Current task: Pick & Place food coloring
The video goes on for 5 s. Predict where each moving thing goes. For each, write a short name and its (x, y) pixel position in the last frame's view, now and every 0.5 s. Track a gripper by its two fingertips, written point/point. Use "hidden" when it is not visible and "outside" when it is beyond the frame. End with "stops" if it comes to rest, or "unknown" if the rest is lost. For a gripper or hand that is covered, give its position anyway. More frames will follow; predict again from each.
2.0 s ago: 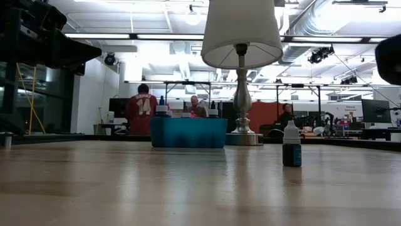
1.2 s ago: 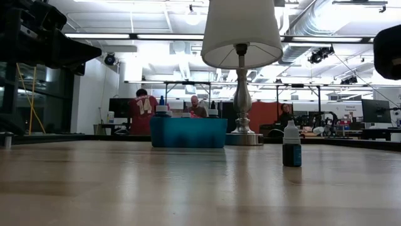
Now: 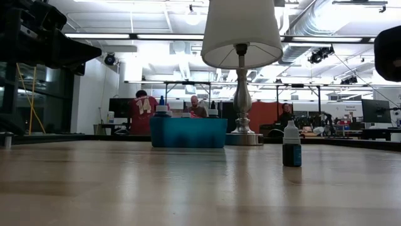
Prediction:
dark food coloring bottle: hidden hidden (331, 45) (208, 72) (198, 92) (193, 101) (190, 112) hidden hidden hidden hidden
robot's right gripper: outside outside (332, 28)/(320, 32) (203, 64)/(203, 66) (193, 87)/(196, 88) (177, 104)/(181, 105) (183, 107)/(187, 108) (191, 113)/(195, 113) (190, 121)/(195, 121) (190, 121)/(195, 122) (192, 125)/(197, 126)

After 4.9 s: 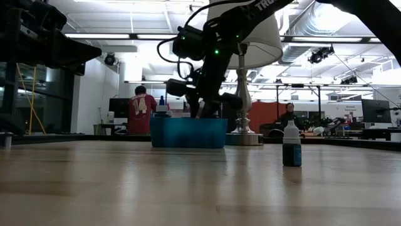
robot's right gripper: (191, 124)/(196, 125) (191, 125)/(198, 126) (187, 123)/(199, 125) (179, 105)/(190, 108) (198, 65)/(207, 71) (278, 46)/(281, 54) (372, 75)/(354, 85) (380, 103)/(348, 107) (344, 110)/(308, 110) (317, 129)/(278, 124) (305, 139)/(271, 135)

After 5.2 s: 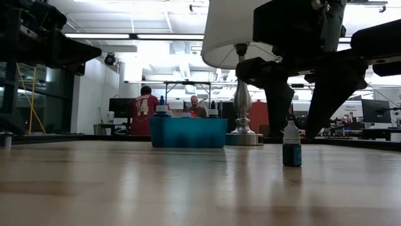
teal-labeled food coloring bottle: (292, 144) (292, 144) (292, 144) (292, 141) (282, 118) (257, 66) (214, 57) (183, 76) (186, 94) (198, 121) hidden
robot's right gripper: (305, 139)/(274, 135) (300, 137)/(279, 135) (300, 137)/(284, 136) (296, 137)/(287, 136) (281, 108)/(275, 110) (256, 50)/(255, 54) (223, 40)/(225, 45) (169, 69)/(172, 73) (184, 88)/(188, 89) (195, 115)/(199, 115) (199, 120)/(203, 120)

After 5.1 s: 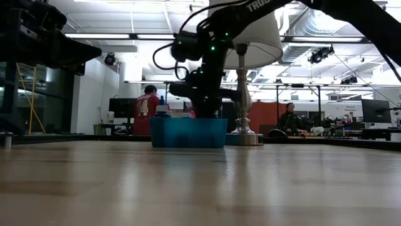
robot's right gripper: (199, 124)/(202, 124) (196, 128)/(200, 128) (194, 128)/(203, 128) (189, 118)/(198, 119) (189, 92)/(193, 93) (185, 53)/(185, 53) (205, 47)/(205, 47) (266, 60)/(266, 60) (293, 50)/(293, 50) (305, 51)/(305, 51) (316, 47)/(316, 47)

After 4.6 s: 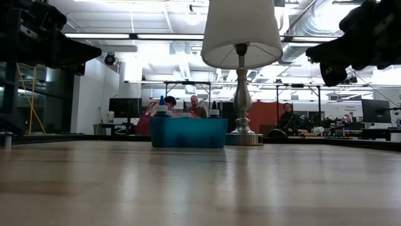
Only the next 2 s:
robot's right gripper: (306, 51)/(306, 51) (321, 48)/(321, 48) (331, 48)/(331, 48) (328, 52)/(328, 53) (327, 52)/(327, 52)

